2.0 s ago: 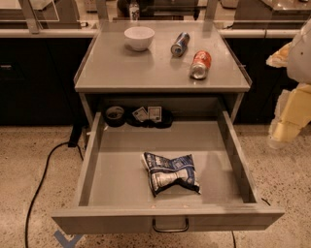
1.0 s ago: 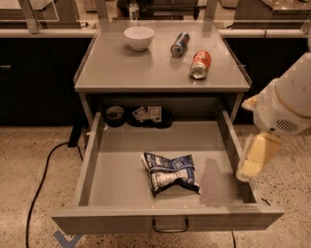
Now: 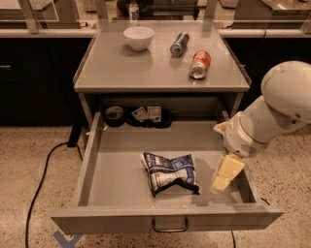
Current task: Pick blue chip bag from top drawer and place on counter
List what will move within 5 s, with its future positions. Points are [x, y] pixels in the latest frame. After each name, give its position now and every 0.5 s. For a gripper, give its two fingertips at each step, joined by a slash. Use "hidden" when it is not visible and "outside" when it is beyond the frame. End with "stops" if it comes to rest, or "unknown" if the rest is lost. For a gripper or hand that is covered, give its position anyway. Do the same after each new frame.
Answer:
blue chip bag: [171, 173] [171, 173] [171, 173] [171, 173] [171, 173] [171, 173] [171, 173] [171, 173] [172, 174] [171, 170] [168, 158]
robot gripper: [215, 191]/[214, 128] [196, 202]/[194, 140] [181, 211]/[177, 150] [180, 207]/[177, 146] [177, 194]/[174, 135] [174, 186]/[171, 129] [171, 188]/[169, 134] [167, 193]/[164, 141] [162, 192]/[161, 150] [158, 183]/[158, 154] [156, 163]/[156, 144]

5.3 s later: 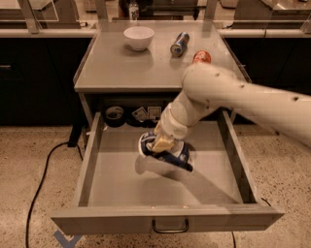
blue chip bag: [166, 150] [157, 121] [139, 105] [130, 93] [127, 87] [130, 80] [137, 65] [137, 66] [135, 64] [133, 61] [127, 58]
robot gripper: [155, 150]/[155, 138] [146, 122]/[145, 110] [127, 104]/[124, 91] [120, 92]/[116, 79] [117, 86]/[113, 74] [120, 79]/[116, 67] [127, 65]/[124, 53] [128, 65]/[125, 54] [126, 64]/[124, 53] [124, 61]/[122, 50] [119, 58]/[117, 47]

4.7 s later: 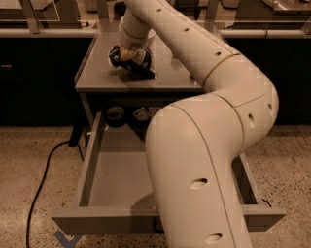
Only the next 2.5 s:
blue chip bag: [132, 61] [127, 57] [127, 56] [127, 56] [128, 61] [128, 65]
robot gripper: [123, 60]/[121, 49] [119, 57]/[117, 47] [119, 56]/[117, 46] [119, 56]/[117, 45] [121, 65]/[114, 35] [124, 74]/[111, 25]

